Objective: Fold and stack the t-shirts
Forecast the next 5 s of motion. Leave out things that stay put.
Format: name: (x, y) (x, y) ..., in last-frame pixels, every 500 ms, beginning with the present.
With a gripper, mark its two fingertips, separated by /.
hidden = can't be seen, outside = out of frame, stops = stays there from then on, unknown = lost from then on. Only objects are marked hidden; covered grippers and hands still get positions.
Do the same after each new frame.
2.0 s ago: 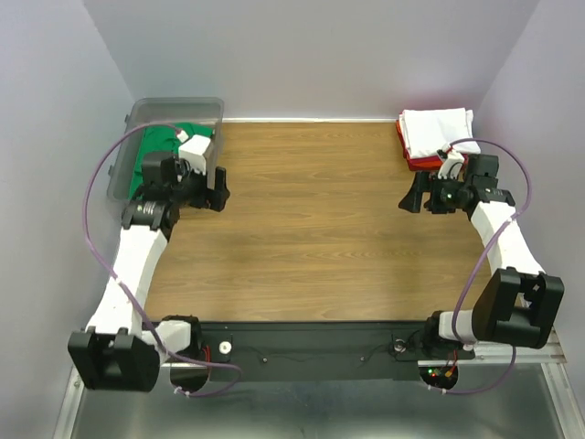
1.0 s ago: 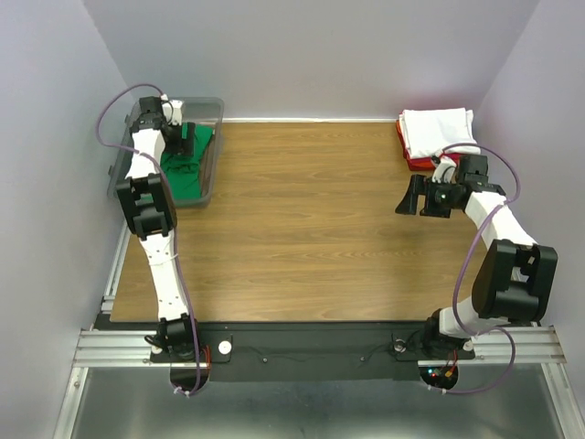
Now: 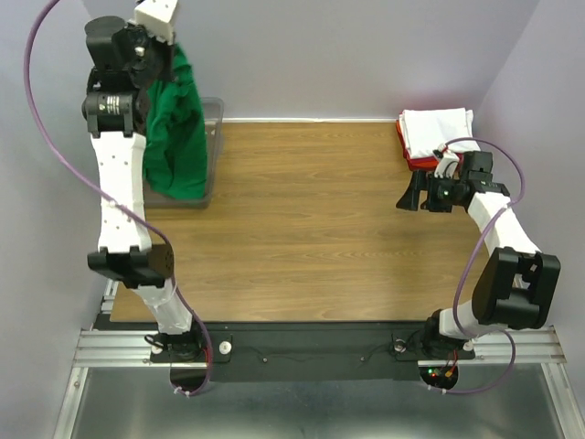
green t-shirt: (174, 135) (286, 142) (334, 206) (340, 229) (340, 229) (340, 229) (339, 230) (336, 236) (333, 241) (326, 246) (323, 248)
robot's left gripper: (174, 46)/(174, 46) outside (241, 173)/(258, 178) (256, 211)/(269, 224) (260, 242)/(270, 256) (262, 247)/(270, 259) (264, 259)/(264, 259) (223, 230)/(223, 230) (212, 254)/(212, 254) (231, 233)/(232, 264) (260, 211)/(265, 236)
robot's right gripper: (397, 204)/(419, 206) (399, 199)/(421, 200) (406, 203)/(431, 201) (400, 254)/(417, 245) (387, 288)/(394, 276) (399, 293)/(404, 284) (405, 285)/(405, 285) (440, 230)/(440, 230) (458, 216)/(458, 216) (454, 220)/(454, 220) (449, 224)/(449, 224)

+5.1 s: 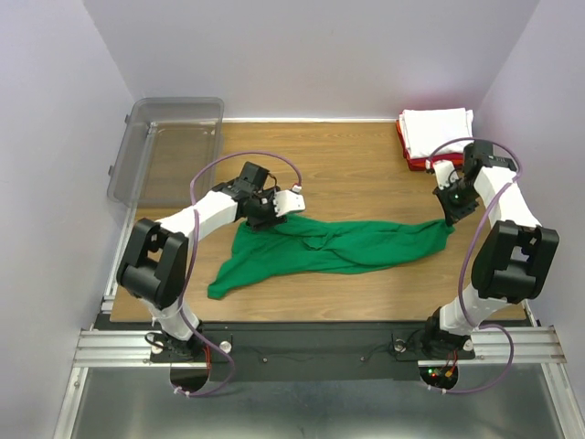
green t-shirt: (322, 249) (315, 241) (309, 229) (308, 230) (308, 230) (308, 230) (320, 215) (341, 204) (335, 219) (316, 202) (314, 200)
robot's left gripper: (265, 210)/(268, 225) (275, 186)/(275, 186) (259, 163)/(259, 163) (254, 175)/(261, 182) (280, 181)/(286, 190) (278, 190)/(278, 190) (245, 157)/(245, 157) (205, 140)/(205, 140) (249, 140)/(249, 140) (237, 123)/(256, 135) (233, 192)/(244, 209)
robot's right gripper: (449, 224)/(449, 224) (447, 226)/(447, 226) (444, 216)/(444, 216) (440, 216)/(440, 216) (438, 205)/(438, 205) (442, 199)/(442, 199) (471, 186)/(471, 186) (522, 148)/(522, 148) (449, 156)/(449, 156) (417, 147)/(431, 141) (426, 229)/(430, 225)

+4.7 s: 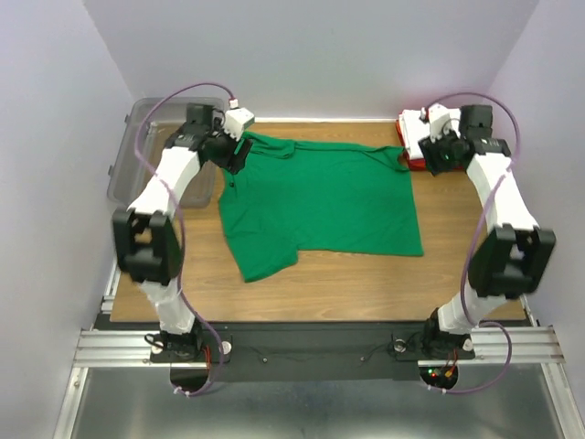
green t-shirt: (314, 200) (314, 200) (314, 200) (314, 200) (316, 195) (319, 176) (324, 157) (331, 227) (322, 287) (321, 292) (323, 257)
robot's left gripper: (228, 152)/(245, 165) (234, 227)/(243, 244) (239, 254)/(246, 276) (246, 261)/(250, 283) (251, 270)/(251, 270) (236, 165)/(236, 165) (167, 106)/(167, 106) (114, 146)/(114, 146) (223, 199)/(223, 199) (242, 199)/(242, 199) (242, 168)/(242, 168)
robot's right gripper: (426, 167)/(437, 160) (423, 253)/(427, 250) (415, 258)/(417, 254) (409, 256)/(413, 249) (413, 249)/(413, 249) (427, 172)/(427, 172) (507, 80)/(507, 80) outside (434, 185)/(434, 185) (402, 209)/(402, 209) (416, 180)/(416, 180)

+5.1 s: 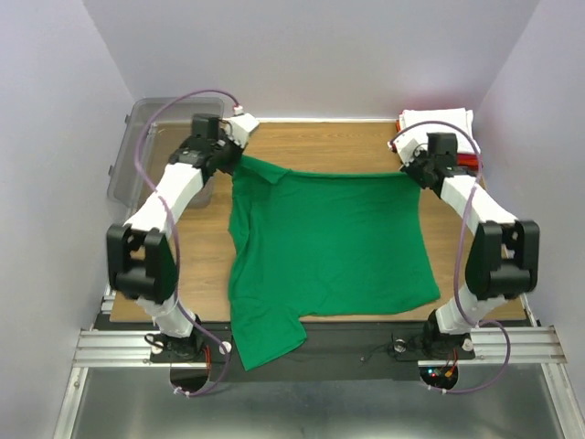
green t-shirt: (324, 249) (305, 164) (331, 216) (345, 267) (336, 265) (333, 255) (337, 261) (340, 268) stops
robot's left gripper: (236, 159)/(236, 159) (164, 145)/(164, 145) (128, 192)/(128, 192) (209, 218)/(209, 218) (227, 205)/(227, 205) (231, 189)/(231, 189) (236, 195)/(236, 195) (245, 238)/(245, 238) (248, 253)/(248, 253) (250, 261)/(250, 261) (256, 269)/(256, 269)
robot's right gripper: (421, 172)/(421, 172) (522, 103)/(522, 103) (577, 102)/(577, 102) (428, 148)/(428, 148) (400, 169)/(400, 169) (399, 157)/(399, 157) (411, 160)/(411, 160) (417, 185)/(417, 185) (418, 188)/(418, 188) (420, 193)/(420, 193) (421, 195)/(421, 195)

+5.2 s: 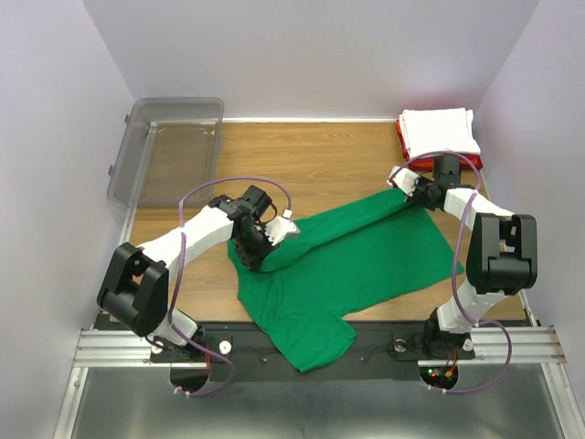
green t-shirt: (342, 271) (342, 271) (342, 270) (332, 263) (320, 251) (317, 245) stops
robot's left gripper: (256, 269)/(256, 269) (252, 267)/(258, 279) (245, 240)/(254, 251) (246, 245)/(247, 246) (244, 195)/(246, 196) (248, 191)/(254, 198) (244, 224)/(249, 231) (246, 235)/(247, 236) (253, 212)/(255, 214) (252, 207)/(255, 208) (252, 207)/(255, 208)
robot's right gripper: (423, 197)/(423, 197) (423, 206)/(426, 199) (429, 170)/(434, 162) (403, 197)/(404, 197) (407, 203)/(408, 201) (396, 186)/(399, 184) (319, 214)/(321, 212) (296, 232)/(300, 231) (300, 224)/(302, 223) (286, 230)/(290, 224) (282, 217)/(282, 217)

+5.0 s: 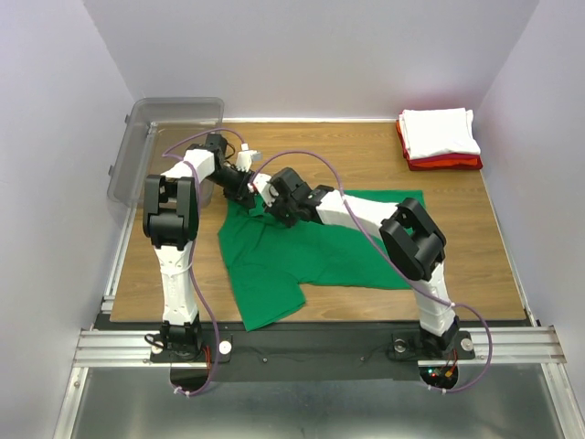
robot's left gripper: (252, 207)/(255, 208) (250, 202)/(254, 203) (246, 190)/(250, 192) (253, 194)/(258, 195) (254, 194)/(259, 196) (257, 195)/(262, 197) (261, 195)/(261, 195) (258, 190)/(258, 190) (250, 199)/(250, 199) (248, 204)/(248, 204) (254, 198)/(254, 198)
robot's right gripper: (282, 217)/(282, 217) (290, 200)/(290, 200) (289, 191)/(293, 187) (284, 195)/(287, 192) (284, 211)/(288, 207) (285, 203)/(289, 199) (286, 203)/(286, 203) (284, 199)/(284, 199) (288, 213)/(288, 213) (287, 221)/(288, 220) (281, 217)/(286, 213)

